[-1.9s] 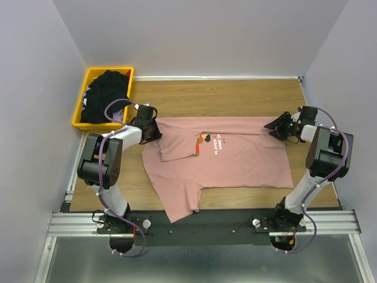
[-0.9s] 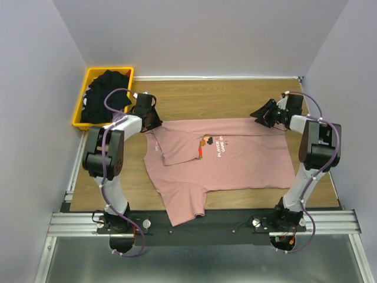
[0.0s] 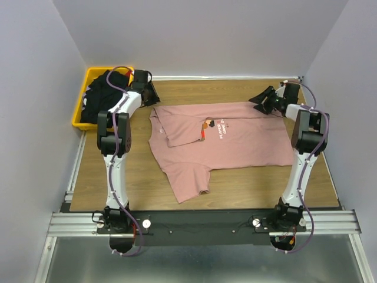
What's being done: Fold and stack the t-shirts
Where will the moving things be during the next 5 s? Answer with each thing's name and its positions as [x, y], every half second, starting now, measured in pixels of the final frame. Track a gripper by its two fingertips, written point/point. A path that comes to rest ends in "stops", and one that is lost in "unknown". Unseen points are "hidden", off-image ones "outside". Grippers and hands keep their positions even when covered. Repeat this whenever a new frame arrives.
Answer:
pink t-shirt: [217, 142] [217, 142] [217, 142] [217, 142] [217, 142] [215, 143] [212, 144] [212, 144] [212, 144] [211, 142] [210, 136]
robot's left gripper: [156, 102]/[159, 101] [154, 130]/[162, 128] [156, 163]/[163, 161] [157, 165]/[162, 164] [160, 166]/[162, 166] [156, 164]/[156, 164] [152, 163]/[152, 163] [152, 162]/[152, 162] [151, 161]/[151, 161] [150, 157]/[150, 157] [152, 138]/[152, 138]
robot's right gripper: [250, 101]/[254, 107] [236, 120]/[246, 124] [243, 147]/[254, 150] [245, 153]/[256, 156] [252, 154]/[265, 158] [281, 154]/[291, 162] [287, 164]/[293, 171] [285, 169]/[290, 175] [286, 170]/[286, 170] [289, 157]/[289, 157] [285, 138]/[285, 138]

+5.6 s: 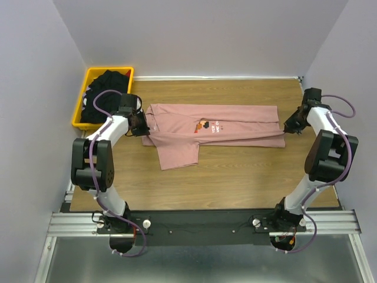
robot's left gripper: [149, 133]/[149, 133] [146, 135]/[151, 133] [148, 140]/[161, 138] [161, 164]/[168, 164] [168, 147]/[168, 147] [171, 103]/[171, 103] [163, 102]/[173, 100] [155, 116]/[156, 116] [149, 135]/[149, 135] [149, 138]/[149, 138] [148, 138]/[148, 138]
robot's right gripper: [286, 132]/[286, 132] [282, 133]/[284, 135] [269, 128]/[283, 137] [260, 144]/[275, 152] [260, 143]/[275, 151] [258, 141]/[273, 148] [252, 135]/[265, 141] [222, 138]/[226, 139] [210, 137]/[212, 137] [224, 120]/[226, 120] [249, 121]/[255, 122]

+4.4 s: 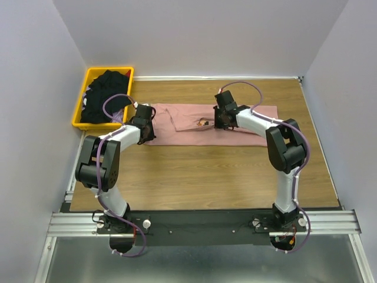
robot's left gripper: [149, 138]/[149, 138] [148, 139]/[148, 139] [141, 132]/[148, 131] [135, 136]/[145, 133] [136, 140]/[146, 137] [136, 140]/[146, 137] [137, 140]/[147, 138] [137, 141]/[147, 138] [152, 121]/[159, 119] [171, 118]/[174, 117] [170, 119]/[173, 118]
robot's right gripper: [216, 126]/[218, 126] [251, 122]/[255, 123] [200, 117]/[207, 115] [175, 131]/[181, 126] [177, 130]/[178, 129] [183, 127]/[183, 127] [186, 128]/[186, 128] [185, 130]/[187, 127] [184, 109]/[188, 108] [194, 125]/[196, 126] [203, 125]/[206, 126]

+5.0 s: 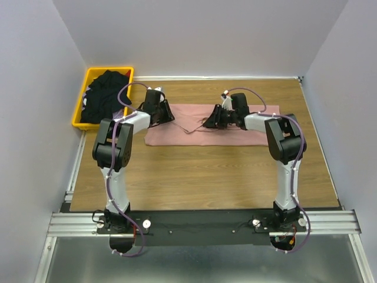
pink t-shirt: [214, 126] [214, 126] [221, 120] [247, 111] [241, 115] [219, 130] [206, 140] stops
robot's left gripper: [170, 119]/[173, 118] [136, 109]/[150, 105] [120, 125]/[136, 122] [123, 131]/[141, 129] [124, 128]/[141, 127] [124, 128]/[142, 127] [132, 129]/[149, 128] [165, 159]/[181, 161] [175, 187]/[187, 188] [174, 192]/[185, 193] [180, 193]/[183, 194]
robot's right gripper: [203, 125]/[206, 126] [166, 132]/[172, 130] [166, 118]/[173, 117] [221, 94]/[231, 96] [261, 127]/[269, 129] [226, 147]/[235, 148] [191, 157]/[201, 157] [230, 189]/[242, 189] [229, 194]/[239, 195] [232, 196]/[232, 196] [232, 196]/[232, 196]

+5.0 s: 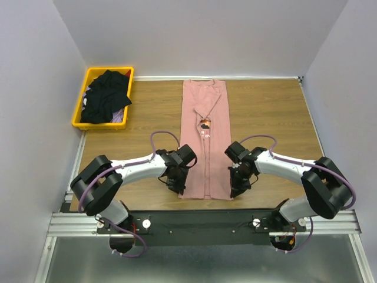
pink t-shirt: [206, 140] [204, 145] [204, 126] [204, 121] stops
robot's left gripper: [181, 194]/[182, 194] [185, 199]/[185, 199] [186, 142]/[186, 142] [184, 126]/[184, 126] [182, 125]/[182, 125] [185, 125]/[188, 124] [197, 149]/[197, 149] [199, 150]/[199, 150] [199, 151]/[199, 151] [194, 150]/[194, 150] [187, 159]/[187, 159]
robot's right gripper: [232, 196]/[232, 196] [231, 196]/[231, 196] [230, 145]/[230, 145] [230, 125]/[230, 125] [228, 124]/[228, 124] [218, 120]/[222, 120] [203, 131]/[204, 131] [202, 133]/[203, 133] [197, 104]/[201, 103] [211, 131]/[215, 132] [224, 149]/[226, 152]

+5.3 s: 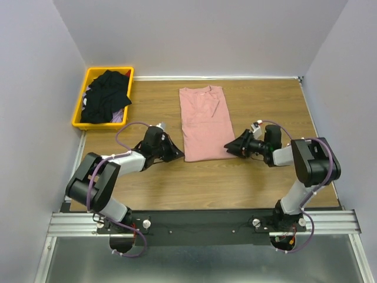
pink t-shirt: [207, 124] [207, 124] [207, 124] [207, 124] [207, 124] [206, 124] [206, 124] [206, 124] [204, 140] [201, 153] [199, 159]
robot's left gripper: [184, 154]/[184, 154] [181, 145]/[181, 145] [178, 138]/[191, 136] [179, 148]/[192, 148] [181, 151]/[193, 152] [185, 158]/[192, 158] [183, 158]/[189, 158] [184, 159]/[188, 159] [182, 170]/[182, 170] [181, 207]/[181, 207] [170, 149]/[170, 149]
robot's right gripper: [224, 146]/[227, 150] [203, 153]/[205, 157] [221, 133]/[229, 135] [236, 155]/[243, 156] [236, 155]/[237, 155] [232, 156]/[232, 156] [232, 156]/[232, 156] [232, 156]/[232, 156] [232, 168]/[232, 168] [235, 188]/[235, 188] [219, 126]/[219, 126]

